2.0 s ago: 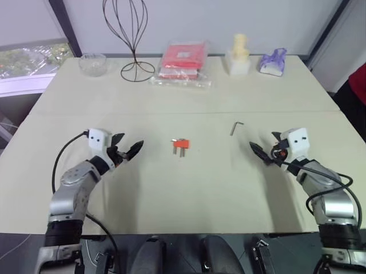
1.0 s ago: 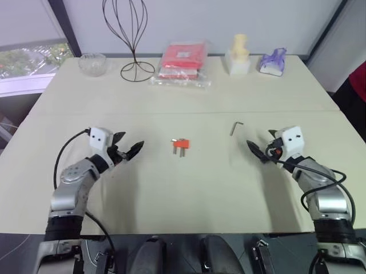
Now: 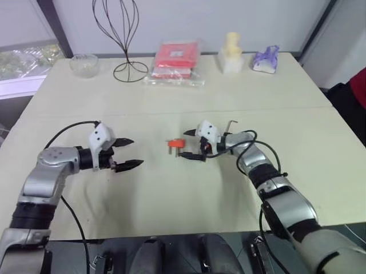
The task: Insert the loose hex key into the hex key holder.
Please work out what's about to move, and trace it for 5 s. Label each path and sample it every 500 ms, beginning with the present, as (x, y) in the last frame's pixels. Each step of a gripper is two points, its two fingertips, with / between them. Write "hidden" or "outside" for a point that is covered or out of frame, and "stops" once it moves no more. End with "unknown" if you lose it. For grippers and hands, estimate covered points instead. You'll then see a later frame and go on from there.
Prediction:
orange hex key holder: (176, 145) (174, 145) (180, 147) (181, 147) (179, 146) (181, 133) (182, 99) (180, 99) (179, 102) (179, 102) (173, 114)
left gripper: (134, 142)/(144, 161) (134, 143)/(146, 162) (137, 142)/(149, 160) (137, 144)/(149, 162) (138, 144)/(150, 163) (146, 130)/(157, 147) (162, 97)/(168, 110) (178, 92)/(185, 105) (183, 95)/(189, 105) (186, 98)/(189, 102) (180, 112)/(183, 116)
right gripper: (183, 134)/(178, 154) (178, 138)/(176, 148) (184, 124)/(176, 142) (188, 135)/(183, 155) (184, 139)/(181, 152) (186, 126)/(185, 136) (186, 92)/(188, 104) (186, 93)/(187, 104) (185, 95)/(186, 109) (185, 92)/(186, 112) (228, 80)/(210, 103)

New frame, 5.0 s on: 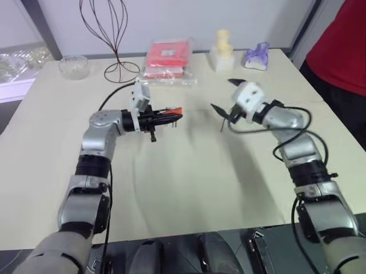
orange hex key holder: (173, 114) (170, 110) (171, 113) (170, 115) (171, 117) (171, 116) (177, 106) (189, 92) (192, 94) (192, 98) (190, 97)
L-shaped metal hex key: (225, 123) hidden hidden hidden hidden hidden (210, 72) (200, 70) (197, 74) stops
left gripper: (180, 112)/(183, 116) (178, 106)/(181, 109) (178, 109)/(181, 112) (177, 111)/(180, 114) (178, 113)/(181, 116) (178, 112)/(181, 115) (184, 103)/(187, 107) (197, 88)/(200, 92) (200, 90)/(203, 95) (201, 95)/(204, 99) (198, 94)/(202, 98)
right gripper: (228, 80)/(210, 103) (249, 105)/(222, 116) (237, 122)/(209, 127) (238, 123)/(210, 127) (234, 120)/(213, 123) (227, 107)/(223, 108) (209, 59)/(206, 59) (200, 55)/(197, 55) (196, 59)/(193, 58) stops

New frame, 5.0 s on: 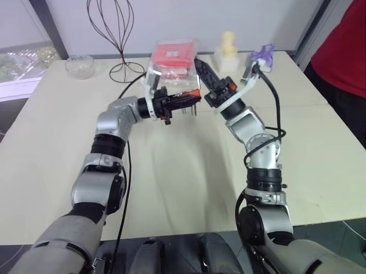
orange hex key holder: (190, 97) (192, 98) (192, 97) (193, 98) (190, 102) (186, 105) (183, 104) (180, 111) (181, 110) (175, 122) (166, 143)
L-shaped metal hex key: (198, 73) (198, 74) (198, 74) (199, 75) (197, 79) (195, 81) (194, 81) (191, 91) (190, 104) (181, 121) (171, 140)
left gripper: (198, 94)/(202, 98) (201, 95)/(204, 99) (200, 94)/(204, 98) (202, 95)/(205, 99) (198, 100)/(202, 104) (194, 102)/(197, 106) (192, 102)/(194, 106) (189, 109)/(191, 114) (189, 108)/(192, 112) (182, 118)/(184, 121) (173, 136)/(176, 139)
right gripper: (197, 59)/(194, 58) (197, 59)/(194, 58) (198, 59)/(195, 59) (198, 61)/(195, 62) (198, 68)/(195, 68) (196, 77)/(191, 77) (196, 87)/(188, 87) (199, 83)/(190, 86) (201, 81)/(189, 86) (205, 89)/(192, 95) (206, 92)/(192, 99)

